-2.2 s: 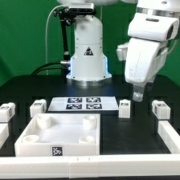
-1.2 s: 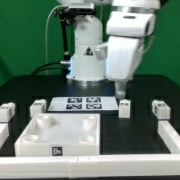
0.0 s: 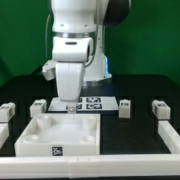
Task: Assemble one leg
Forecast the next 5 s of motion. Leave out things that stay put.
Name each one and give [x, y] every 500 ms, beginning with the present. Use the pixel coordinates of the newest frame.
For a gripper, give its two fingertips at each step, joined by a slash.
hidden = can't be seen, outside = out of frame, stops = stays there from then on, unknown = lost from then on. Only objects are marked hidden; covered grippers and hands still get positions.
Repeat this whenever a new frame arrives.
white square tabletop: [61, 135] [61, 135] [61, 135] [61, 135] [61, 136] [61, 136] [86, 136] [108, 138] [130, 140] stops
gripper: [71, 113]/[74, 101] [66, 122]/[69, 110] [64, 128]/[67, 114] [66, 125]/[68, 117] [67, 121]/[67, 120] [67, 121]/[67, 120] [86, 122]/[86, 121] [105, 125]/[105, 124] [124, 127]/[123, 125] [123, 127]/[123, 126] [124, 132]/[121, 121]

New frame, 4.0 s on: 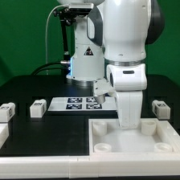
gripper: [124, 127]/[123, 125] [123, 127]/[123, 126] [124, 132]/[121, 121] [124, 134]/[121, 120] [119, 125]/[118, 113] [124, 103]/[128, 94] [120, 103]/[133, 95] [120, 102]/[143, 97] [146, 96]/[168, 92] [153, 97]/[176, 93] [145, 94]/[168, 92]

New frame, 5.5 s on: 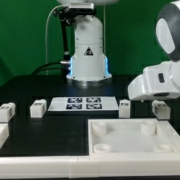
white table leg with tags: [161, 110] [161, 110] [161, 110] [162, 108] [159, 102] [150, 85] [147, 83] [134, 80] [133, 82] [154, 92] [161, 95]
gripper: [146, 100]/[169, 99] [151, 107]/[173, 105] [152, 109]/[174, 108] [159, 109]/[168, 108] [155, 101]/[164, 99] [142, 80]/[152, 79] [145, 85]/[156, 83] [131, 80]/[143, 78] [126, 80]/[138, 79] [147, 88]/[160, 86] [153, 92]/[166, 90]

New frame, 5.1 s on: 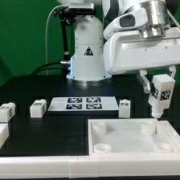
white table leg with tags: [161, 95] [165, 98] [167, 108] [164, 110] [164, 116] [165, 121] [166, 125] [165, 129] stops
gripper: [153, 92]/[166, 90] [157, 95]/[170, 93] [159, 104]/[173, 102] [155, 106]/[169, 104] [154, 113]/[168, 111] [158, 116]/[172, 114] [156, 121]/[170, 119] [156, 126]/[169, 123] [156, 126]/[169, 124] [148, 128]/[176, 123] [147, 128]/[177, 123]

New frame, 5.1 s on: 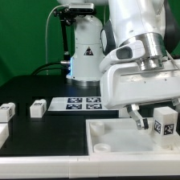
gripper: [147, 128]/[177, 123] [150, 127]/[178, 121] [155, 124]/outside [152, 124]/outside [159, 122]/[177, 117] [160, 121]/[175, 118] [154, 121]/[171, 121] [155, 120]/[168, 123] [152, 118]/[173, 125] [149, 120]/outside [148, 125]/outside

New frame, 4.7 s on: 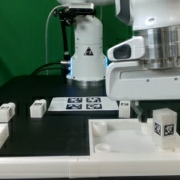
gripper: [148, 122]/outside [148, 126]/outside [157, 124]/[172, 122] [156, 123]/[173, 124] [159, 122]/[170, 126] [156, 120]/[176, 128] [150, 122]/outside [149, 125]/outside [153, 126]/outside [158, 125]/[173, 123] [157, 123]/[172, 126]

